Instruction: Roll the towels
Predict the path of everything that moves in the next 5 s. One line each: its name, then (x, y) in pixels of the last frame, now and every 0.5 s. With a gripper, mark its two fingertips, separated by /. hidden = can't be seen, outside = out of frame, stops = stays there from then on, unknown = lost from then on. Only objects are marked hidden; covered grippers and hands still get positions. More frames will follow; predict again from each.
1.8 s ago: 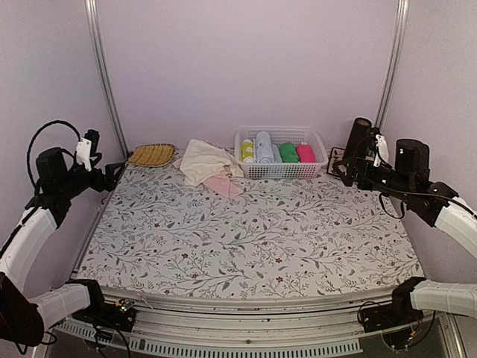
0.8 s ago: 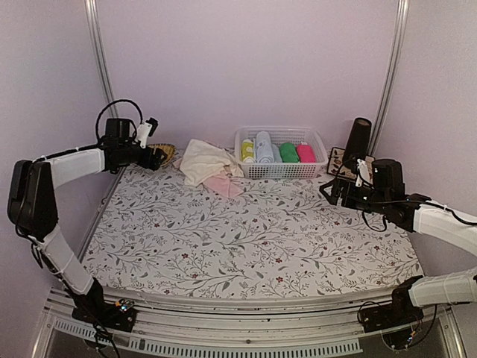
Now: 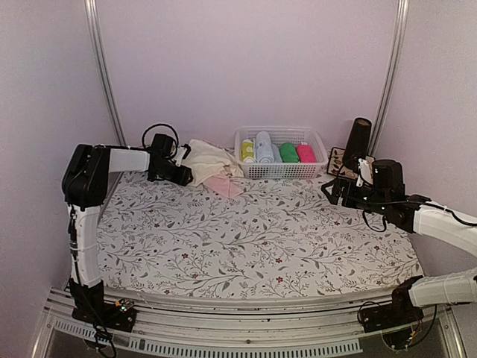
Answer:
cream towel: (208, 162) (208, 162) (208, 162) (215, 155) (215, 172) (217, 191) (223, 201) (226, 188) (215, 181) (212, 187) (208, 193)
pink towel: (210, 175) (210, 175) (210, 175) (209, 172) (202, 165) (197, 159) stops
robot's left gripper: (180, 176)/(192, 180) (184, 179)/(195, 182) (190, 182)/(190, 182) (192, 140)/(192, 140) (192, 86)/(192, 86) (209, 160)/(209, 160) (221, 189)/(221, 189) (220, 177)/(221, 177) (209, 158)/(209, 158) (201, 123)/(201, 123) (194, 135)/(194, 135)
robot's right gripper: (322, 187)/(344, 192) (322, 187)/(344, 192) (322, 187)/(345, 191) (322, 186)/(344, 191) (308, 198)/(331, 198) (311, 194)/(333, 194) (315, 189)/(339, 190) (316, 189)/(340, 190) (307, 194)/(330, 191) (272, 197)/(294, 191) (259, 221)/(274, 213)

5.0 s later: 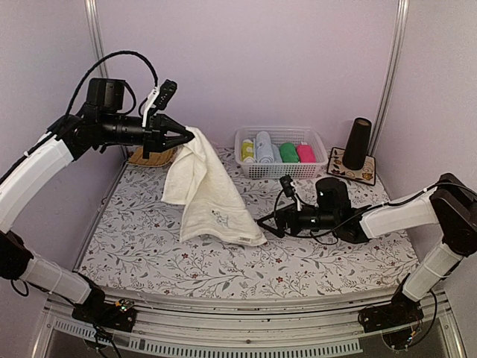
cream towel: (208, 194) (204, 184) (205, 185) (206, 189) (205, 188) (220, 199) (241, 213) (259, 225) (267, 225) (271, 225) (264, 200)
robot's left gripper: (194, 136)/(194, 136) (194, 139)/(194, 139) (195, 138)/(195, 138) (195, 138)/(195, 138) (196, 138)/(196, 139) (196, 138)/(196, 138) (188, 185)/(186, 218) (208, 167)/(218, 186) (221, 202)/(230, 214) (226, 219)/(230, 225) (219, 200)/(219, 200)
robot's right gripper: (258, 223)/(273, 215) (252, 233)/(259, 234) (254, 227)/(254, 229) (254, 234)/(254, 236) (253, 231)/(252, 233) (252, 234)/(252, 234) (278, 161)/(279, 160) (318, 192)/(319, 191) (330, 184)/(331, 183) (330, 186)/(332, 185) (323, 185)/(324, 184)

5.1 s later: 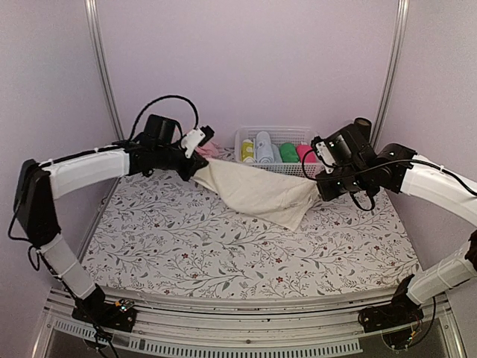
cream towel: (261, 191) (253, 226) (252, 227) (251, 228) (250, 228) (250, 216) (248, 194) (235, 211) (238, 200) (234, 208) (233, 231)
robot's left gripper: (207, 165)/(207, 165) (196, 236)/(195, 260) (205, 179)/(216, 192) (210, 192)/(221, 202) (217, 196)/(223, 202) (219, 198)/(220, 198) (195, 144)/(195, 144) (164, 171)/(164, 172) (152, 161)/(152, 162) (150, 172)/(150, 173) (162, 186)/(162, 186)
robot's right gripper: (320, 184)/(321, 183) (321, 200)/(322, 199) (322, 206)/(324, 205) (321, 207)/(322, 206) (320, 207)/(321, 207) (321, 206)/(322, 206) (325, 202)/(326, 202) (334, 193)/(335, 192) (337, 191)/(338, 190) (335, 181)/(336, 180) (322, 185)/(322, 184)

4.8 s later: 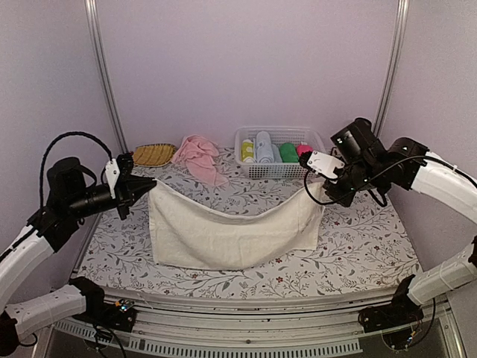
cream towel: (233, 233) (234, 227) (236, 220) (237, 219) (237, 226) (238, 230) (240, 231) stops
robot's left gripper: (155, 181)/(155, 182) (164, 189)/(165, 189) (167, 181)/(167, 182) (164, 192)/(165, 193) (163, 204)/(163, 204) (163, 214)/(163, 214) (163, 222)/(163, 222) (169, 234)/(169, 234) (171, 237)/(172, 238) (171, 236)/(171, 248) (160, 201)/(164, 232)
robot's right gripper: (326, 186)/(326, 185) (311, 181)/(312, 180) (308, 180)/(308, 179) (313, 196)/(313, 195) (313, 203)/(313, 202) (314, 214)/(315, 213) (314, 217)/(315, 216) (315, 221)/(315, 220) (316, 222)/(316, 221) (314, 229)/(318, 222) (307, 220)/(317, 202)

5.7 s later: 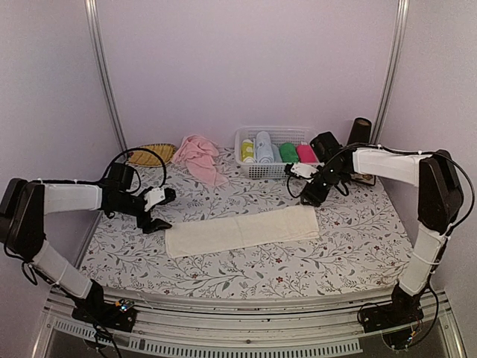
robot's left gripper: (166, 204)/(170, 226) (168, 205)/(171, 223) (169, 203)/(172, 222) (170, 210)/(172, 223) (172, 212)/(173, 223) (171, 220)/(172, 228) (170, 227)/(170, 227) (168, 220)/(168, 220) (165, 212)/(165, 213) (166, 200)/(170, 212) (164, 215)/(167, 220)
robot's right gripper: (302, 203)/(310, 188) (310, 207)/(317, 195) (309, 211)/(317, 199) (307, 231)/(317, 217) (309, 231)/(320, 215) stops

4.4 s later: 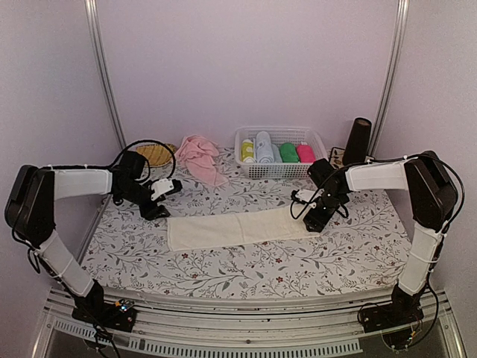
robot's left gripper: (164, 200)/(168, 215) (166, 214)/(169, 219) (166, 218)/(169, 224) (169, 222)/(169, 223) (168, 216)/(168, 216) (162, 211)/(166, 214) (156, 198)/(167, 207) (159, 204)/(171, 218) (157, 202)/(171, 219) stops
robot's right gripper: (310, 229)/(321, 213) (309, 229)/(321, 213) (309, 229)/(321, 213) (309, 229)/(321, 213) (309, 230)/(321, 213) (309, 230)/(321, 213) (308, 227)/(320, 210) (298, 198)/(311, 180) (307, 216)/(322, 202) (304, 226)/(319, 221) (306, 221)/(322, 221)

